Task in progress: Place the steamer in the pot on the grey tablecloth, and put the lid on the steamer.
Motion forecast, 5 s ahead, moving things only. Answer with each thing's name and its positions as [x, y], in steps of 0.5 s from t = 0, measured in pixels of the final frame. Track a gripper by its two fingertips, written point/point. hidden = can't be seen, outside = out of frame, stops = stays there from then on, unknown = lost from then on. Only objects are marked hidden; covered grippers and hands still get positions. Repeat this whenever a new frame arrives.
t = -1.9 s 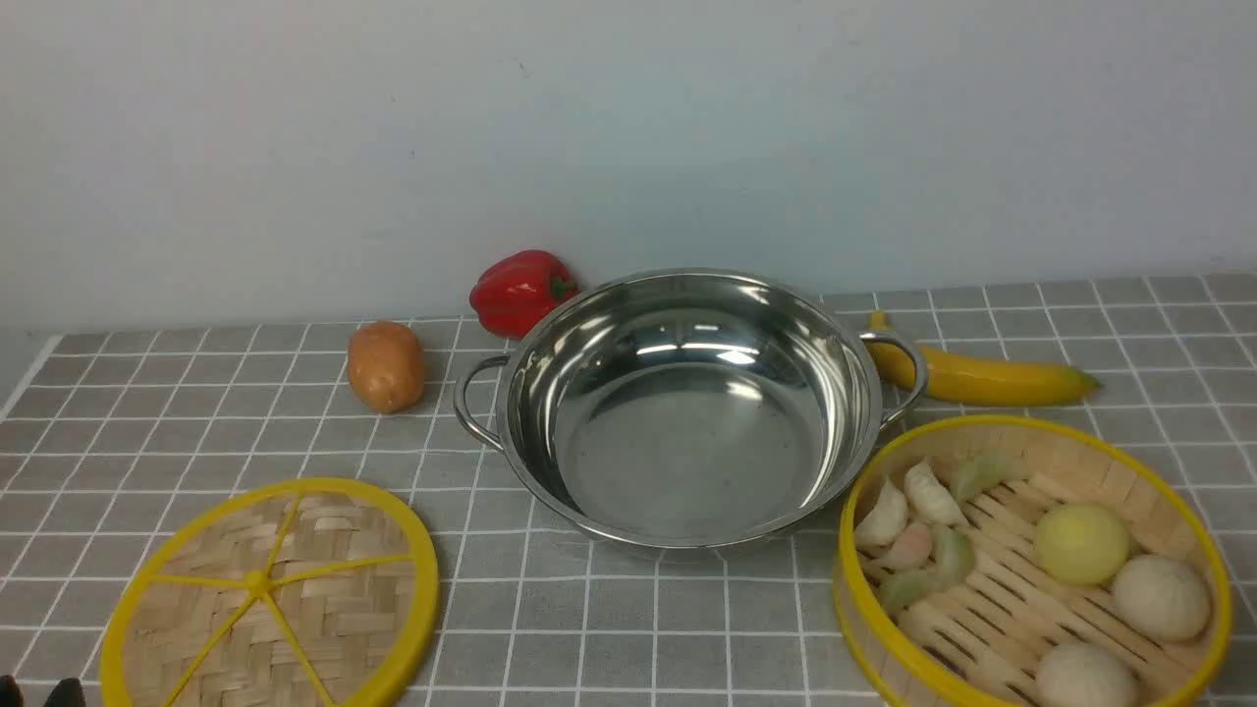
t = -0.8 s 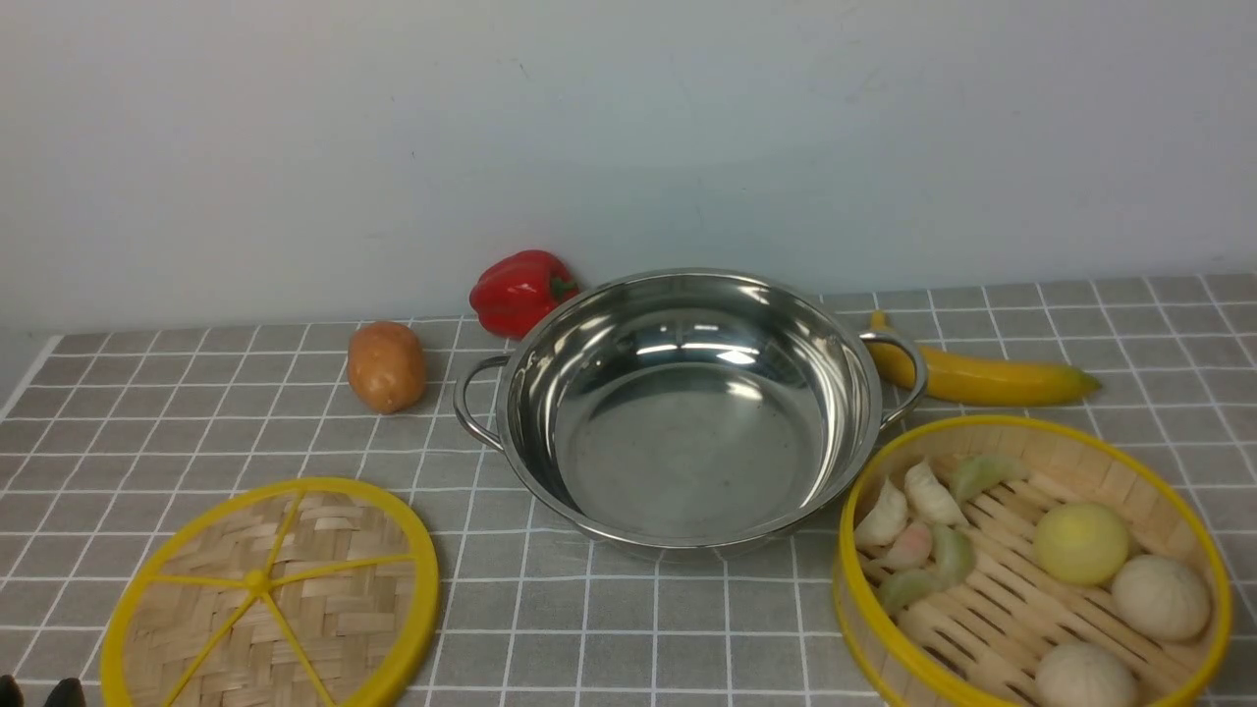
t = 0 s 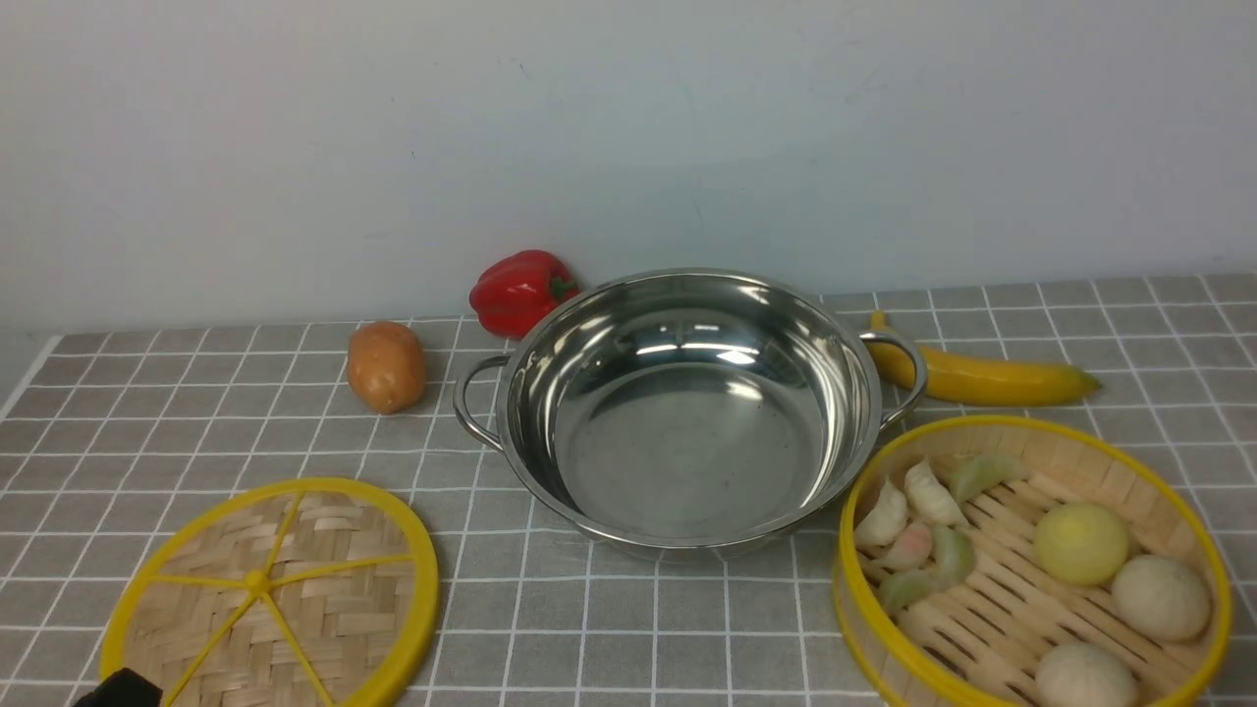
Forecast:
bamboo steamer with buns and dumplings: [1031, 575] [1031, 575] [1031, 575] [1031, 575] [1031, 575] [1035, 570] [1110, 630] [919, 381] [752, 381] [685, 399] [685, 405]
robot's left gripper: outside/[141, 690] [2, 647]/[1, 619] outside [189, 565]/[236, 565] [201, 582]/[246, 583] [201, 573]/[246, 575] stops
robot's right gripper: outside outside outside [1234, 464]/outside [1189, 506]/[1230, 506] [1181, 534]/[1197, 534] outside [1088, 300]/[1103, 298] [805, 279]/[817, 277] [808, 338]/[819, 335] [799, 353]/[809, 350]

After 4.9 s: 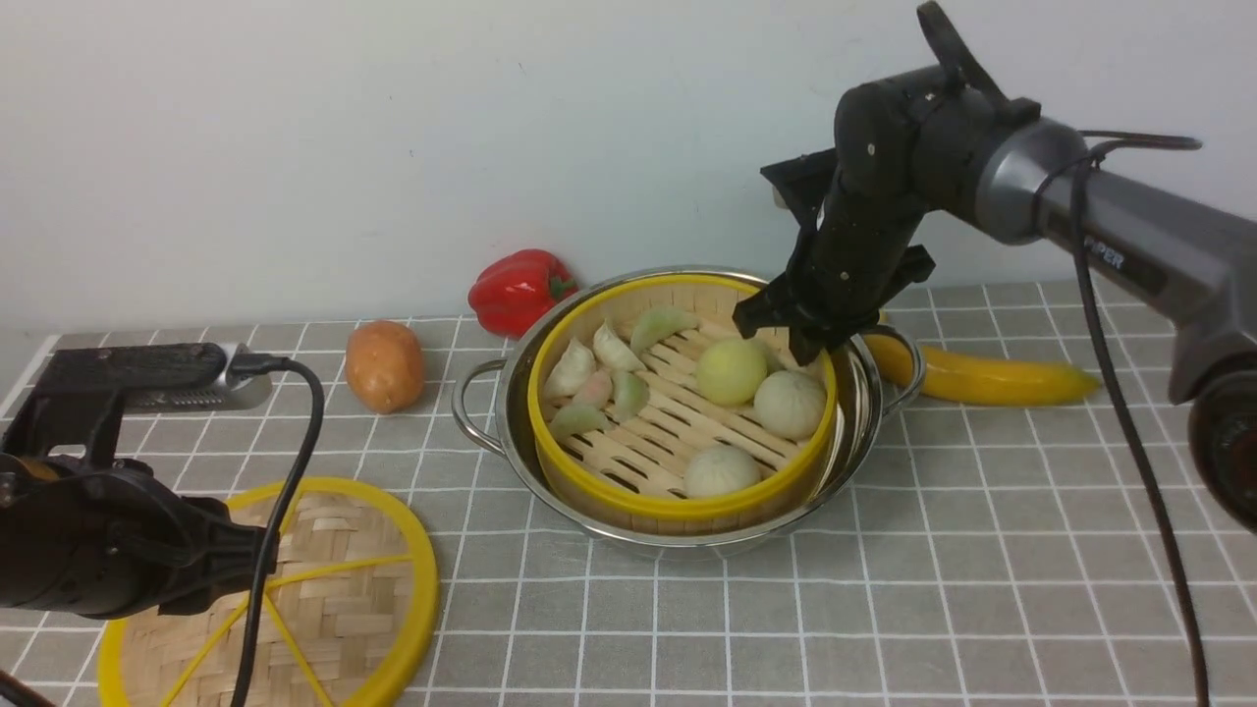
woven lid with yellow rim: [269, 603] [269, 603] [269, 603] [269, 603] [264, 596] [289, 544] [523, 419] [671, 360] [685, 386] stops
robot's left gripper: [204, 566]/[249, 566] [205, 566]/[249, 566] [203, 533]/[248, 533] [215, 557]/[258, 555] [247, 590]/[283, 588] [196, 480]/[218, 481] [462, 252]/[483, 258] [672, 314]/[690, 322] [678, 331]/[695, 340] [680, 339]/[696, 348] [644, 310]/[684, 333]
robot's right gripper: [798, 353]/[809, 350] [794, 355]/[826, 345] [775, 216]/[829, 201] outside outside outside outside outside outside outside outside

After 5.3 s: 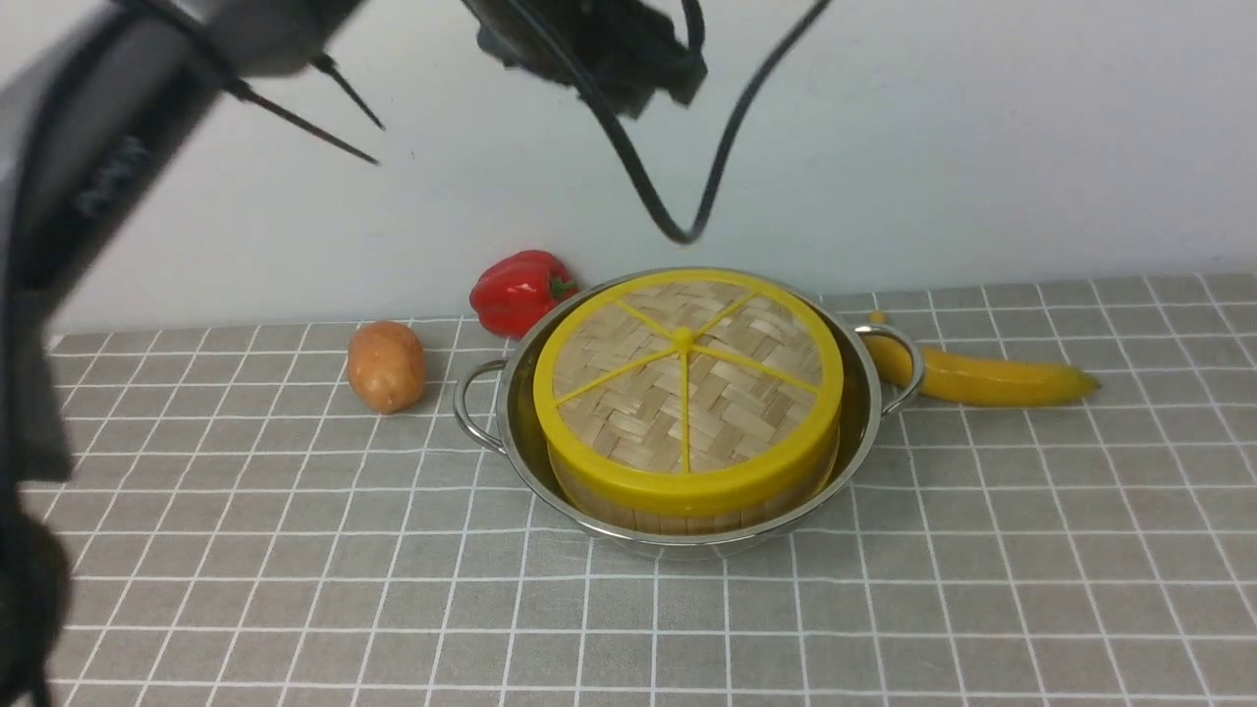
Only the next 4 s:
robot's left gripper: [573, 66]/[631, 96] [392, 144]/[392, 144] [308, 519]/[308, 520] [280, 506]/[283, 508] [57, 688]/[68, 691] [38, 696]/[56, 698] [35, 695]/[59, 698] stops

